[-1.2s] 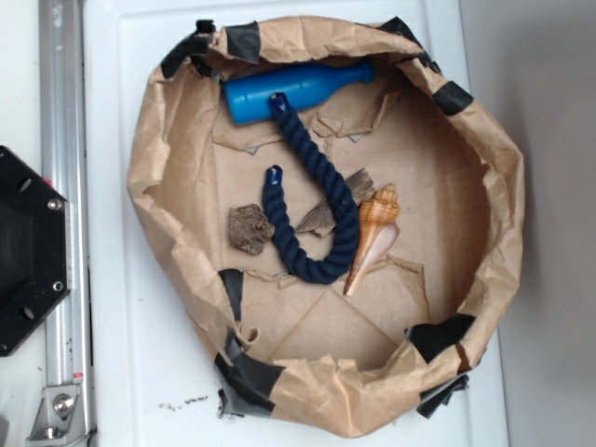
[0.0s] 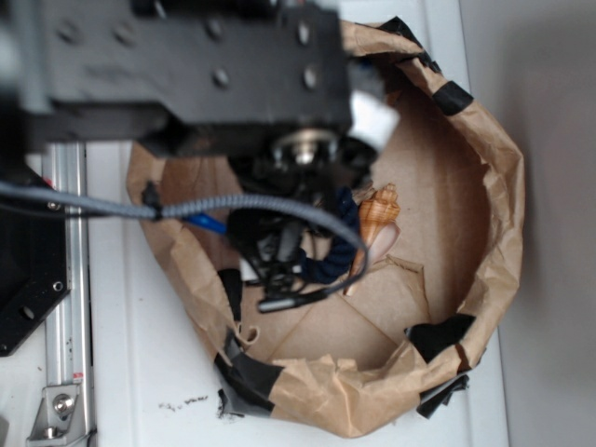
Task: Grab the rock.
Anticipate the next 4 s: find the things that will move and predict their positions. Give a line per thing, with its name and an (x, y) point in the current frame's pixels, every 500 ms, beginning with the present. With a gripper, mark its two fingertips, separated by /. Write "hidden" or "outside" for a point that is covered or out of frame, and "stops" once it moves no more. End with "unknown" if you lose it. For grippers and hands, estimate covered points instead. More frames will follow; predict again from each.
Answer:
black robot gripper: (259, 264)/(255, 149) (240, 266)/(237, 164) (238, 266)/(236, 171) (244, 262)/(244, 184) (251, 253)/(253, 203) (244, 250)/(247, 203) (261, 266)/(262, 210) (277, 280)/(277, 219) (281, 285)/(281, 223)

